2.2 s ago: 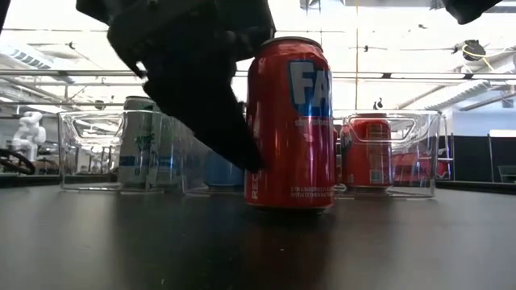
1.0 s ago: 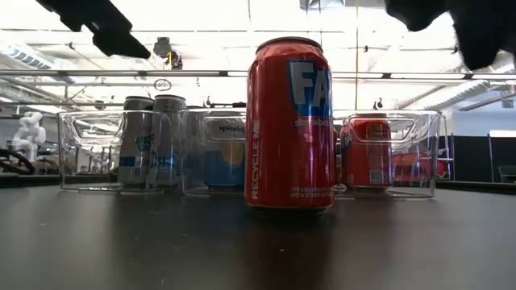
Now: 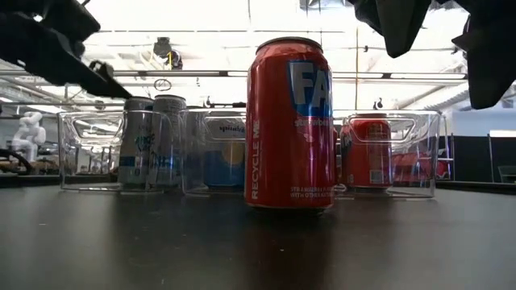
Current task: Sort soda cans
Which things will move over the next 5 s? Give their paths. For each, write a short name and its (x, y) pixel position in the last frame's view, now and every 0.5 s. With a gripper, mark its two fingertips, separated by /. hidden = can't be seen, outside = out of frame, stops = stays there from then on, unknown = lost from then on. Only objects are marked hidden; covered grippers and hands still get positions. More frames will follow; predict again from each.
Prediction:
red Fanta can: (290, 125) (290, 125) (290, 125) (290, 125) (293, 125) (303, 125) (292, 79) (292, 29) (295, 26) (301, 45) (344, 72)
robot's left gripper: (132, 98)/(108, 87) (128, 68)/(97, 49) (129, 65)/(91, 45) stops
robot's right gripper: (394, 57)/(479, 108) (385, 17)/(472, 74) outside (255, 15)/(326, 51) (247, 71)/(323, 96) (263, 145)/(342, 154) (277, 131)/(338, 138) (283, 20)/(328, 37) (274, 40)/(307, 52) (289, 51)/(309, 61) (342, 80)/(352, 88)

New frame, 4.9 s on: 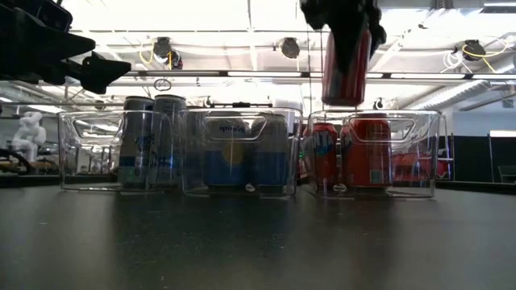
red Fanta can: (346, 65) (335, 101) (327, 142) (327, 149) (330, 149) (330, 149) (332, 151) stops
robot's right gripper: (340, 72)/(352, 80) (335, 106)/(339, 110) (325, 145)/(328, 144) (321, 154)/(329, 152) (323, 155)/(332, 150) (324, 155)/(333, 150) (324, 154)/(334, 148) (322, 101)/(337, 102) outside/(390, 29) (375, 40)/(364, 75) (400, 61)/(378, 101)

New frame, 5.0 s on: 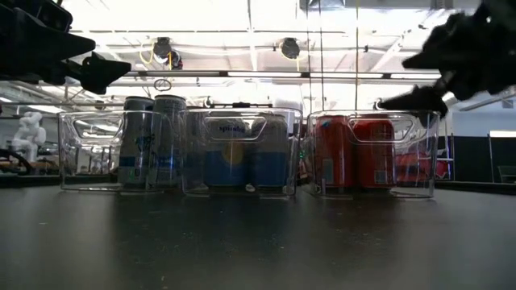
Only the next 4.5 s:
robot's right gripper: (400, 61)/(378, 101) (419, 75)/(399, 111) (429, 44)/(405, 77) (433, 48)/(405, 79) stops

